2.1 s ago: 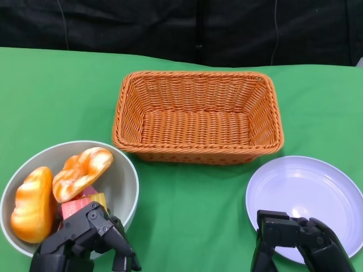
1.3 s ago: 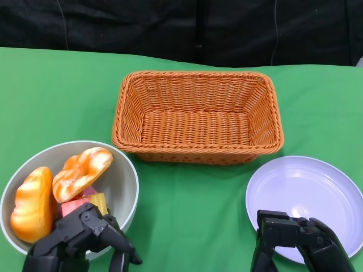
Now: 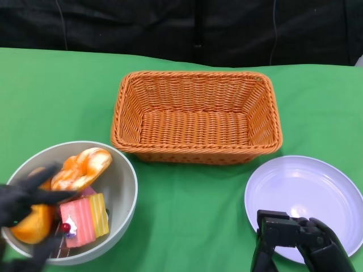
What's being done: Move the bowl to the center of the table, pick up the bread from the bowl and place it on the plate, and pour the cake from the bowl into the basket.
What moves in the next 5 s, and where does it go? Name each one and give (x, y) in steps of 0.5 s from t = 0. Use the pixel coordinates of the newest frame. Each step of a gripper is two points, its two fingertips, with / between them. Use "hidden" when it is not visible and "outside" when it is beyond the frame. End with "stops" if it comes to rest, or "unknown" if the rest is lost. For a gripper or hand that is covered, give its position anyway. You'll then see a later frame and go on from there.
grey bowl: (69, 202) (69, 202) (69, 202) (69, 202) (69, 202) (69, 202) (74, 201) (83, 200) (92, 200) (112, 202) (127, 203)
twisted orange and white ring bread: (82, 174) (82, 174) (82, 174) (82, 174) (82, 174) (82, 174) (87, 174) (96, 173) (104, 172) (125, 174) (141, 176)
thick golden ring bread: (33, 205) (33, 205) (33, 205) (33, 205) (33, 205) (33, 205) (38, 204) (47, 202) (56, 200) (75, 200) (91, 199)
pink and yellow layered cake: (85, 220) (85, 220) (85, 220) (85, 220) (85, 220) (85, 220) (89, 219) (97, 219) (106, 218) (123, 220) (137, 223)
chocolate cake with white stripes: (59, 237) (59, 237) (59, 237) (59, 237) (59, 237) (59, 237) (63, 237) (71, 236) (79, 235) (97, 237) (109, 238)
small pink cake with cherry: (80, 198) (80, 198) (80, 198) (80, 198) (80, 198) (80, 198) (84, 198) (93, 197) (102, 197) (119, 199) (133, 201)
left black gripper: (60, 236)/(78, 194) (10, 232)/(44, 168) outside outside outside outside outside outside (30, 196)/(26, 162) (49, 196)/(46, 160) (67, 194)/(64, 159)
right black gripper: (272, 271)/(254, 271) (272, 271)/(254, 271) (273, 271)/(254, 271) (273, 271)/(255, 271) (273, 271)/(255, 271) (274, 271)/(256, 271) (275, 271)/(257, 271) (275, 271)/(257, 271) (276, 271)/(257, 271) (271, 265)/(254, 267) (252, 249)/(238, 238)

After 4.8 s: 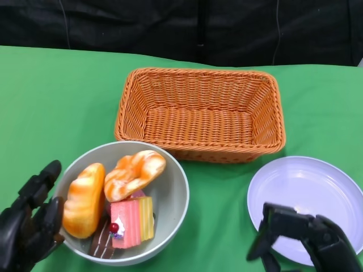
grey bowl: (121, 203) (134, 203) (147, 204) (159, 205) (172, 206) (176, 206) (180, 207) (184, 207) (186, 207) (192, 207) (199, 208)
twisted orange and white ring bread: (134, 175) (149, 176) (162, 177) (174, 178) (187, 180) (192, 180) (197, 180) (202, 181) (204, 181) (209, 181) (214, 182)
thick golden ring bread: (84, 201) (99, 198) (111, 197) (123, 196) (136, 195) (141, 195) (146, 195) (151, 196) (153, 196) (159, 196) (164, 196)
pink and yellow layered cake: (132, 222) (142, 223) (153, 224) (164, 225) (175, 226) (179, 227) (184, 228) (188, 228) (191, 228) (197, 229) (201, 230)
chocolate cake with white stripes: (105, 238) (113, 237) (124, 237) (135, 237) (146, 236) (150, 237) (154, 237) (158, 237) (161, 237) (167, 237) (171, 238)
small pink cake with cherry: (128, 201) (140, 202) (152, 203) (164, 205) (175, 206) (180, 206) (184, 207) (188, 207) (190, 207) (195, 207) (200, 207)
left black gripper: (60, 198)/(58, 161) (75, 189)/(71, 156) (87, 186)/(83, 155) (99, 183)/(94, 155) (111, 180)/(105, 154) (118, 182)/(113, 155) (126, 185)/(120, 157) (132, 187)/(126, 158) (135, 188)/(128, 158) (141, 189)/(134, 160) (148, 189)/(140, 159)
right black gripper: (264, 255)/(248, 259) (238, 243)/(226, 213) (226, 233)/(211, 194) (215, 223)/(197, 175) (204, 212)/(183, 156) (207, 210)/(183, 152) (211, 208)/(184, 148) (214, 207)/(184, 145) (216, 209)/(185, 148) (224, 209)/(192, 152) (222, 203)/(190, 151)

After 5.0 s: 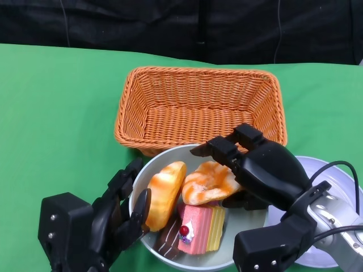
twisted orange and white ring bread: (214, 182) (215, 180) (225, 170) (235, 160) (261, 147) (298, 135) (319, 140) (319, 147) (318, 159) (314, 169) (310, 168)
thick golden ring bread: (164, 196) (161, 194) (166, 195) (170, 195) stops
left black gripper: (148, 189)/(140, 159) (152, 192)/(142, 160) (145, 196)/(137, 162) (138, 199)/(131, 165) (130, 202)/(125, 168) (125, 204)/(118, 169) (122, 206)/(115, 171) (123, 208)/(116, 173) (125, 209)/(118, 175) stops
right black gripper: (222, 203)/(190, 151) (222, 188)/(198, 175) (234, 183)/(214, 172) (245, 179)/(230, 169) (272, 171)/(260, 160) (304, 162)/(294, 145) (318, 159)/(312, 142) (318, 164)/(312, 147) (316, 177)/(310, 157) (316, 183)/(300, 150) (312, 187)/(291, 142)

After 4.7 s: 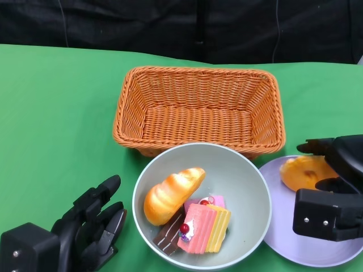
twisted orange and white ring bread: (313, 173) (309, 164) (305, 157) stops
thick golden ring bread: (173, 196) (173, 196) (173, 196) (173, 196) (173, 196) (173, 196) (173, 196) (173, 196) (174, 194) (182, 183) (191, 172)
right black gripper: (316, 185)/(297, 148) (309, 188)/(288, 139) (299, 189)/(277, 127) (282, 188)/(258, 107) (253, 204)/(221, 116) (225, 214)/(184, 143) (203, 218)/(158, 165) (192, 217)/(146, 170) (183, 202)/(150, 182) (192, 195)/(165, 177) (201, 188)/(180, 173)

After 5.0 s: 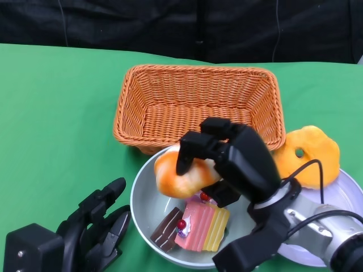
thick golden ring bread: (191, 172) (229, 167) (267, 163) (305, 158) (306, 172) (306, 186) (306, 200) (296, 187) (288, 177) stops
left black gripper: (129, 212)/(124, 178) (128, 212)/(123, 179) (128, 212)/(123, 179) (128, 212)/(123, 179) (127, 213)/(122, 180) (127, 213)/(122, 181) (127, 214)/(122, 182) (127, 213)/(121, 180) (125, 211)/(119, 176) (120, 209)/(111, 162) (125, 227)/(126, 160)
right black gripper: (201, 188)/(180, 173) (238, 185)/(217, 166) (276, 182)/(254, 159) (313, 179)/(290, 152) (312, 191)/(290, 164) (311, 202)/(290, 176) (310, 214)/(289, 188) (308, 224)/(278, 168) (304, 229)/(268, 148) (290, 215)/(267, 130) (296, 187)/(281, 135)

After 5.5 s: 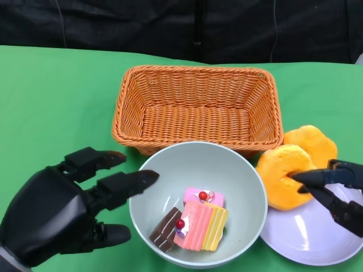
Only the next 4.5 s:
grey bowl: (199, 205) (199, 205) (199, 205) (199, 205) (199, 205) (199, 204) (196, 204) (193, 203) (192, 198) (195, 188)
pink and yellow layered cake: (202, 226) (202, 226) (202, 226) (202, 226) (202, 226) (202, 226) (200, 225) (198, 223) (198, 218) (203, 203)
chocolate cake with white stripes: (169, 230) (169, 230) (169, 230) (169, 230) (169, 230) (169, 230) (167, 230) (166, 231) (168, 230) (180, 224)
small pink cake with cherry: (205, 199) (205, 199) (205, 199) (205, 199) (205, 199) (204, 199) (203, 198) (201, 197) (193, 193) (190, 185)
left black gripper: (130, 233)/(159, 176) (115, 222)/(154, 184) (110, 210)/(152, 182) (115, 205)/(159, 182) (123, 207)/(165, 190) (128, 214)/(169, 202) (131, 219)/(167, 209) (134, 224)/(166, 216) (140, 234)/(169, 222) (153, 241)/(181, 221)
right black gripper: (298, 190)/(290, 176) (311, 210)/(298, 187) (312, 213)/(299, 188) (310, 212)/(297, 188) (308, 213)/(295, 190) (307, 214)/(294, 191) (307, 215)/(294, 192) (307, 217)/(293, 194) stops

